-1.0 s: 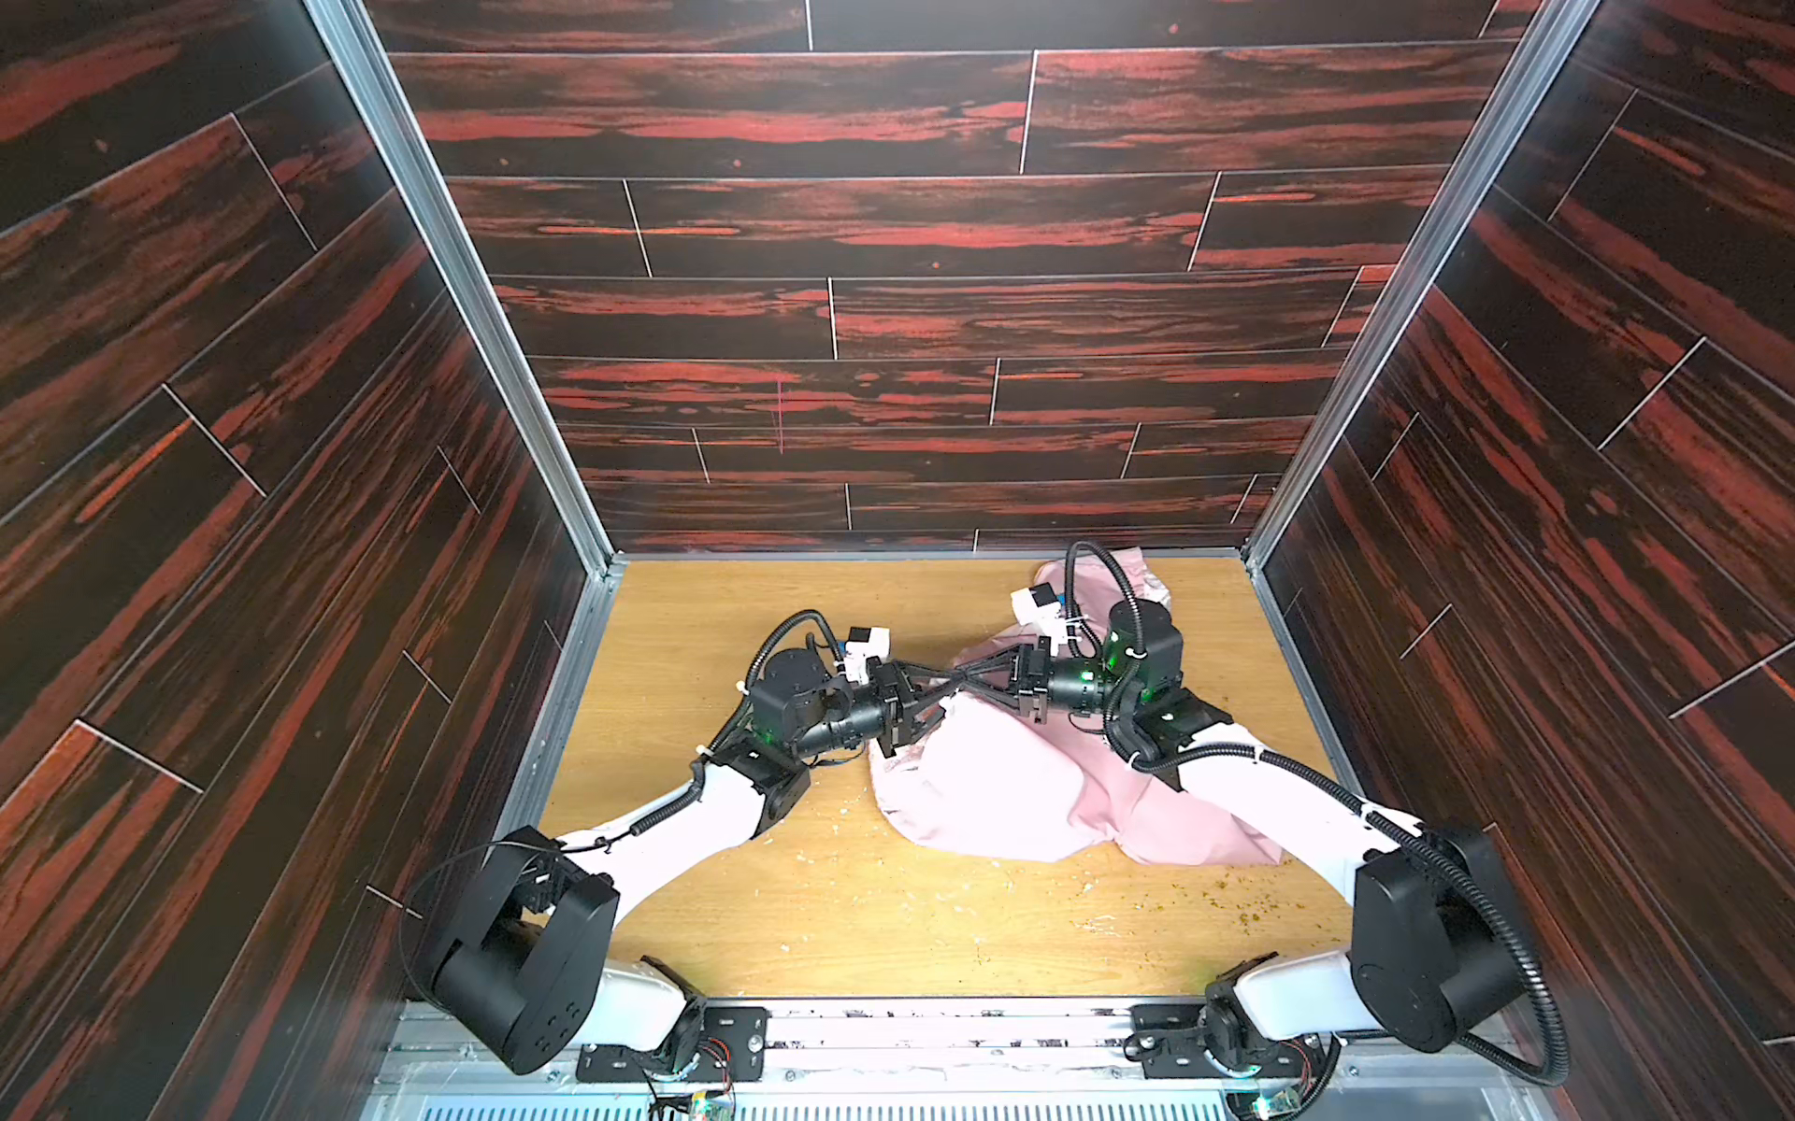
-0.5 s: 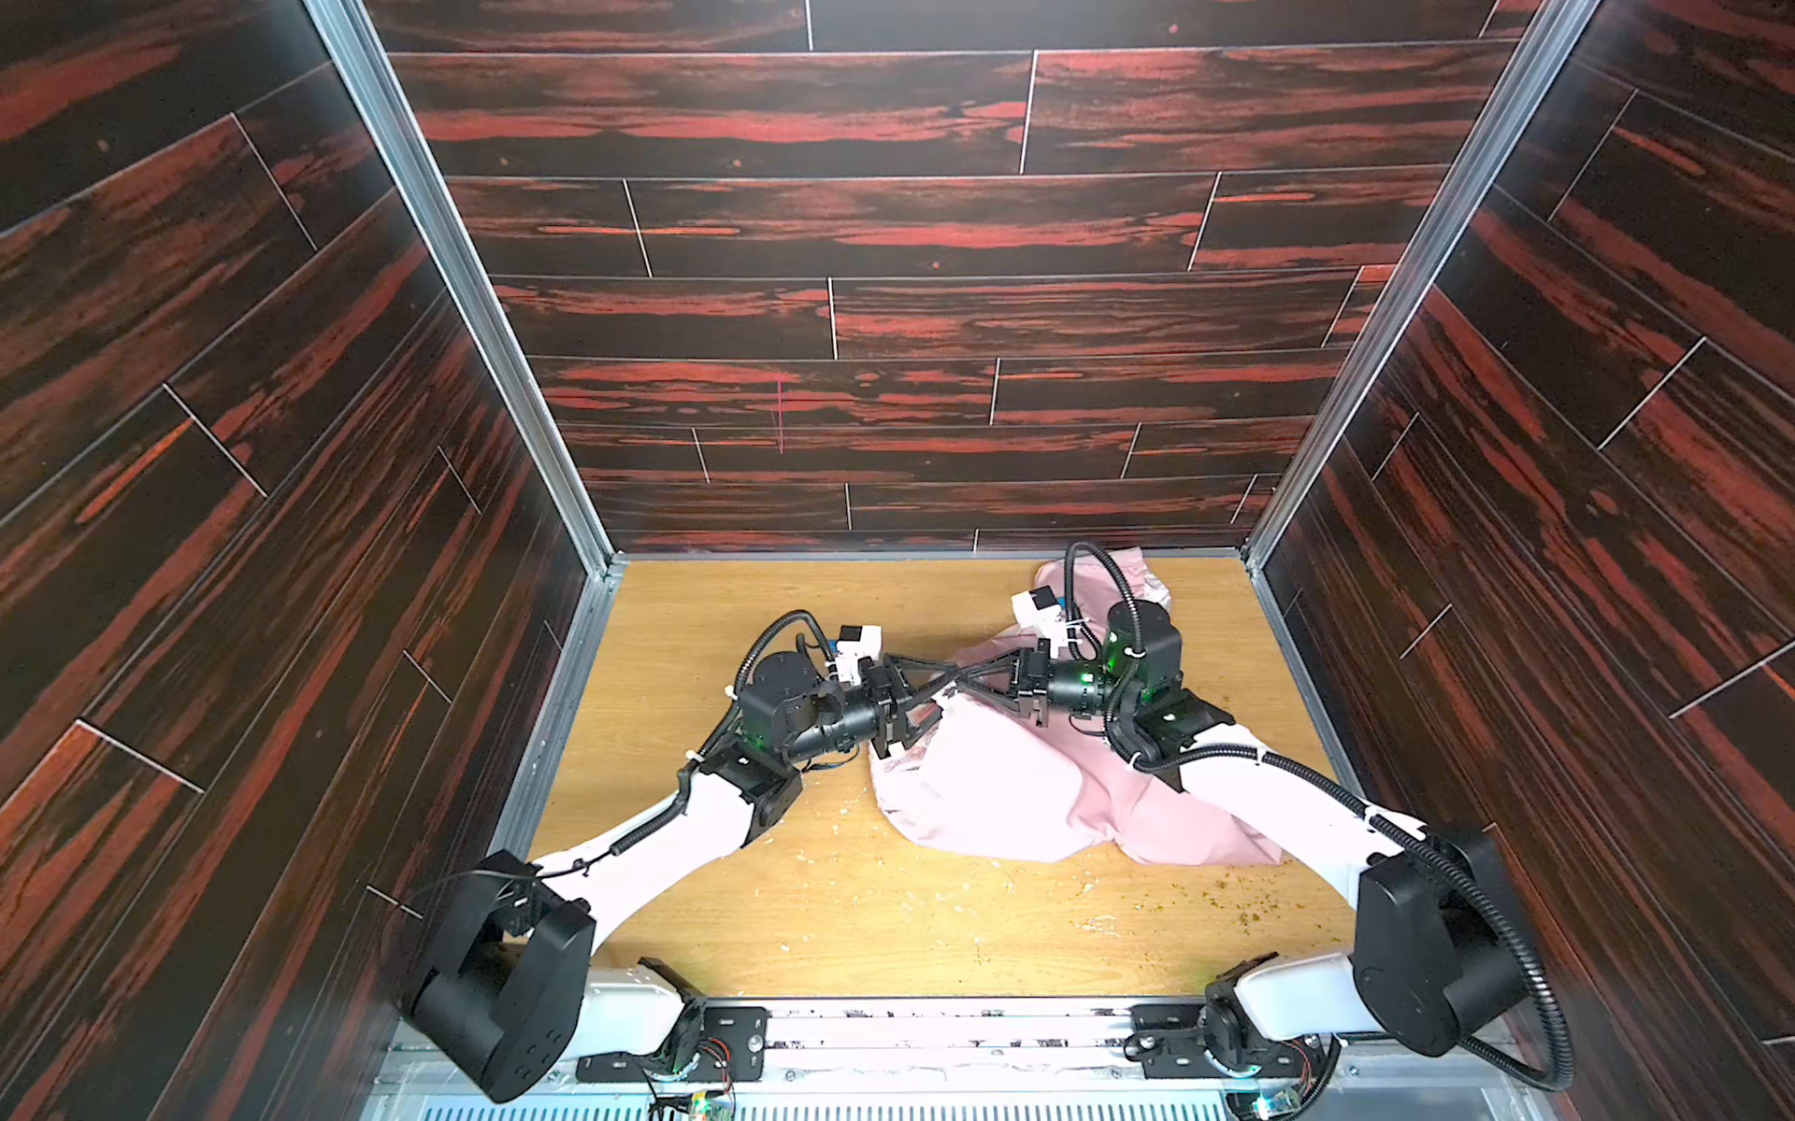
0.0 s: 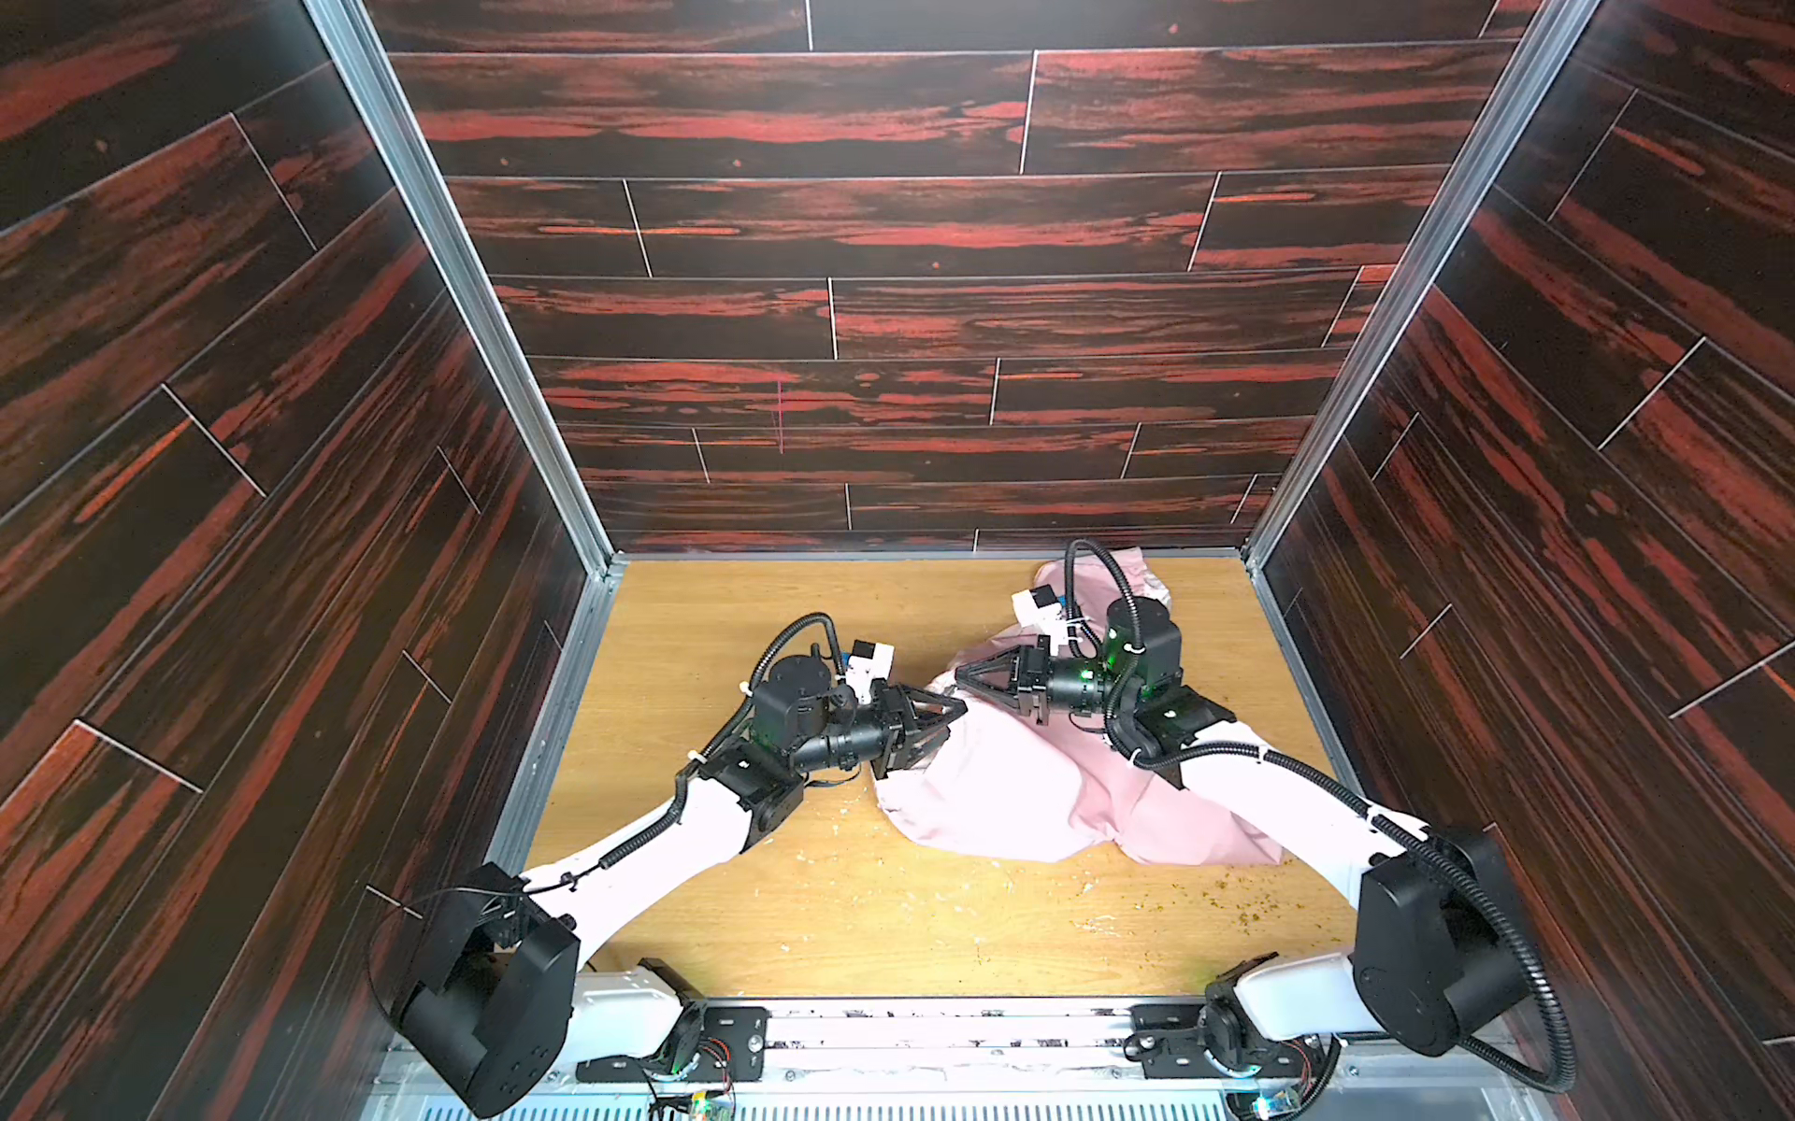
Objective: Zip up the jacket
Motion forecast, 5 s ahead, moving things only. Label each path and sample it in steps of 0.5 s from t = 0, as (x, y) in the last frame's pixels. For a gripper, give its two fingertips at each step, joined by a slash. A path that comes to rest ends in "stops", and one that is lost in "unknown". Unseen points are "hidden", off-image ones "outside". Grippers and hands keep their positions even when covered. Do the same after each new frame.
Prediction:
robot's left gripper: (962, 724)/(967, 710) (963, 718)/(963, 718) (961, 715)/(961, 715) (960, 708)/(960, 708) (958, 705)/(958, 704) (941, 705)/(941, 705) (936, 713)/(942, 690) (948, 703)/(948, 701) (934, 691)/(934, 690) (893, 697)/(893, 696) (863, 695)/(864, 694)
robot's right gripper: (956, 675)/(956, 675) (955, 672)/(957, 677) (955, 670)/(957, 677) (955, 674)/(956, 679) (958, 680)/(958, 680) (970, 687)/(970, 688) (972, 689)/(972, 689) (972, 688)/(972, 688) (990, 670)/(990, 671) (1029, 670)/(1029, 670) (1048, 668)/(1048, 668)

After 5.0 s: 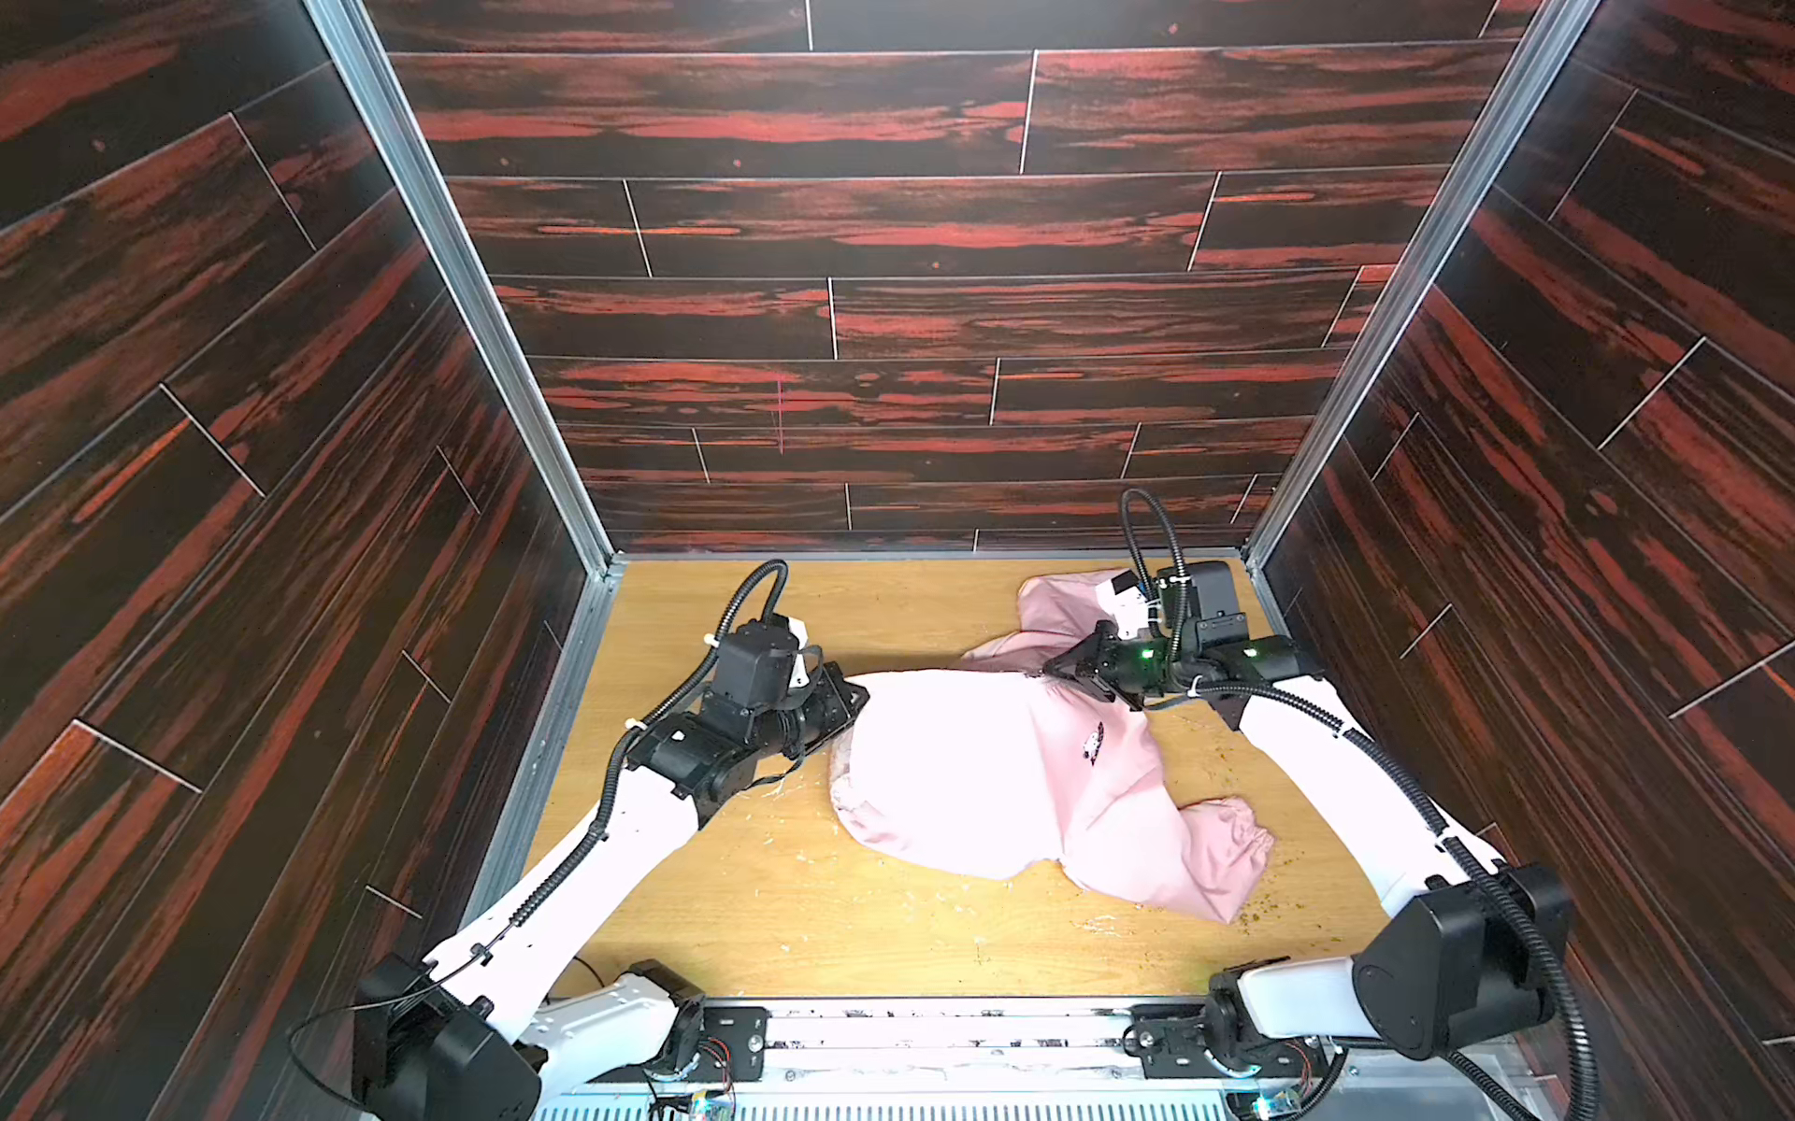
pink jacket: (1032, 754) (1012, 692) (992, 630) (973, 614) (949, 687) (942, 690) stops
robot's left gripper: (863, 695)/(864, 694) (835, 679)/(836, 678) (814, 563)/(815, 563) (774, 541)/(775, 540) (752, 646)/(753, 645) (737, 651)/(738, 650) (709, 672)/(746, 642) (603, 674)/(677, 633) (576, 724)/(656, 688) (619, 752)/(689, 723) (642, 734)/(708, 714)
robot's right gripper: (1048, 668)/(1048, 668) (1089, 649)/(1090, 650) (1131, 522)/(1131, 522) (1141, 525)/(1142, 526) (1131, 640)/(1131, 641) (1137, 641)/(1137, 641) (1134, 639)/(1152, 654) (1189, 591)/(1231, 616) (1259, 576)/(1308, 603) (1211, 678)/(1279, 704) (1169, 697)/(1237, 710)

